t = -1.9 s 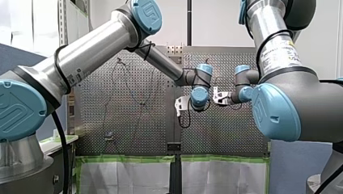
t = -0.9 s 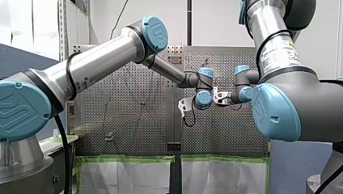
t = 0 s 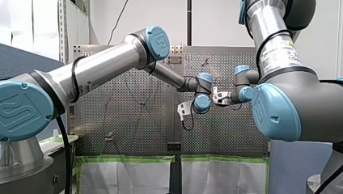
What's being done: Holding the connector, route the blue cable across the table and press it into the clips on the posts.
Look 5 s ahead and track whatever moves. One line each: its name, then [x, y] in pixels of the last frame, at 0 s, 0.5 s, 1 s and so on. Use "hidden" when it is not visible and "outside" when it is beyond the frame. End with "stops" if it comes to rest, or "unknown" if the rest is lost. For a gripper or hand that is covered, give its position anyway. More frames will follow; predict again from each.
thin blue cable with connector: [147, 96] [147, 96] [147, 96] [148, 94] [149, 93] [150, 91] stops
robot's left gripper: [199, 108] [200, 107] [200, 100] [200, 85] [202, 79] [203, 72] [202, 64] [199, 63] [201, 64] [199, 65] [197, 68]
robot's right gripper: [217, 103] [218, 103] [217, 97] [217, 86] [216, 76] [216, 65] [215, 61] [215, 56] [216, 58] stops

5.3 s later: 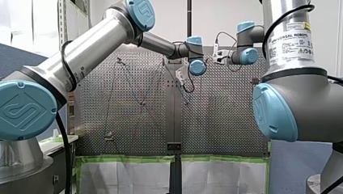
robot's left gripper: [197, 68] [199, 68] [201, 71] [203, 72] [205, 62] [199, 52] [194, 41] [189, 34] [187, 42] [186, 51] [183, 58]

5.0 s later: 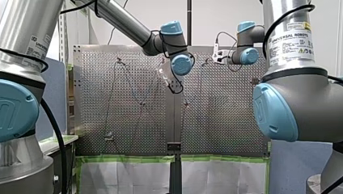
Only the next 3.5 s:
robot's left gripper: [183, 58] [179, 68] [174, 80] [169, 89] stops

